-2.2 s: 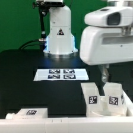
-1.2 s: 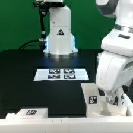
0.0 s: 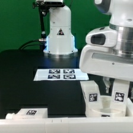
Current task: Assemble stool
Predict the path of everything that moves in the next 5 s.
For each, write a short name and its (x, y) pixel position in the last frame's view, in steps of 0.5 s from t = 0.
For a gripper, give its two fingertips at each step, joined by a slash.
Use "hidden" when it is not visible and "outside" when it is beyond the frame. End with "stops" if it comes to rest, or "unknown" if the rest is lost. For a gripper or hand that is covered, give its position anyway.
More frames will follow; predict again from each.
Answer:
white stool leg: (92, 96) (92, 92) (92, 92) (93, 95) (93, 98) (93, 100) (93, 100) (93, 100) (93, 100) (93, 100) (95, 96)
white stool leg: (120, 95) (118, 95) (121, 95) (122, 97) (122, 98) (123, 99) (123, 99) (123, 99) (123, 99) (123, 99) (123, 98)
gripper: (113, 93)/(127, 96) (116, 91)/(128, 97) (121, 92)/(126, 98) (126, 94)/(125, 100) (126, 92)/(126, 103) (122, 81)/outside (118, 80)/outside (115, 83)/outside (122, 85)/outside (120, 96)/(125, 87) (120, 100)/(126, 94)

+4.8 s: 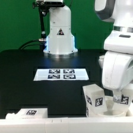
white round stool seat: (106, 110) (104, 105) (103, 103) (105, 105) (106, 108) (106, 110) stops
white stool leg: (95, 100) (95, 90) (93, 85) (96, 84) (105, 88) (111, 90) stops
white stool leg: (124, 98) (121, 97) (113, 97) (103, 97) (95, 99) (90, 97) stops
gripper: (120, 101)/(127, 93) (117, 98)/(125, 95) (104, 96)/(117, 97) (98, 97)/(111, 102) (95, 98)/(103, 103) (95, 96)/(95, 102) (90, 84)/(91, 93) (87, 76)/(88, 84) (56, 75)/(59, 82) (48, 80)/(51, 86) (39, 94)/(37, 102)

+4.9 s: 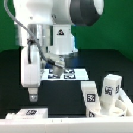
white stool leg: (30, 116) (29, 116) (28, 116) (27, 113) (27, 112) (27, 112) (24, 112) (11, 106) (4, 102) (3, 101) (3, 101)
gripper: (37, 91)/(35, 99) (39, 99)/(37, 109) (36, 100)/(35, 110) (32, 98)/(30, 106) (34, 91)/(33, 98) (35, 95)/(35, 104) (34, 104)/(34, 113) (34, 106)/(33, 112) (33, 108)/(33, 108) (26, 104)/(26, 105) (9, 96)/(4, 100)

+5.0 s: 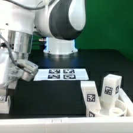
white stool leg: (3, 101) (1, 102) (1, 102) (1, 102) (1, 102) (14, 104) (21, 105) (19, 107) (16, 106) (16, 107) (16, 105)
gripper: (9, 96)/(4, 100) (7, 91)/(14, 98) outside/(19, 98) outside/(21, 98) outside/(19, 102) (15, 99)/(35, 104) (7, 93)/(26, 98) (5, 100)/(24, 106) (6, 100)/(25, 107) (1, 102)/(16, 108) (1, 103)/(13, 108)

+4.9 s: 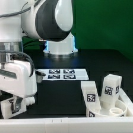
white stool leg: (16, 107) (20, 96) (18, 89) (23, 81) (31, 83) (39, 86) (40, 86) (42, 86) stops
gripper: (0, 103)/(14, 109) (6, 102)/(14, 105) (8, 91)/(19, 92) (16, 83)/(28, 83) (22, 85)/(33, 85) (33, 88)/(43, 88) (35, 85)/(55, 84) (37, 83)/(58, 81) (34, 81)/(55, 82) (34, 83)/(54, 84) (33, 85)/(52, 87)

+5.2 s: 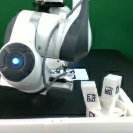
white round stool seat: (106, 110) (106, 110) (106, 110) (106, 110) (106, 110) (106, 110) (106, 110) (106, 110) (106, 110) (105, 109) (102, 110)
white stool leg: (111, 90) (111, 90) (111, 90) (111, 90) (111, 90) (111, 90) (111, 90) (111, 90) (110, 90) (109, 89) (106, 90)
white stool leg: (91, 96) (91, 96) (91, 96) (91, 96) (91, 96) (91, 96) (91, 96) (91, 96) (90, 97) (90, 95) (87, 96)
white stool leg: (41, 86) (45, 68) (68, 47) (81, 45) (112, 56) (117, 62) (118, 73) (119, 83) (121, 92) (120, 94) (117, 96)
gripper: (37, 85)/(47, 86) (40, 71)/(50, 71) (59, 50)/(71, 50) (66, 43)/(79, 43) (102, 53)/(115, 54) (118, 65)/(128, 66) (127, 72)/outside (119, 83)/(127, 84) (120, 90)/(128, 90) (119, 92)/(127, 92) (113, 94)/(121, 93)

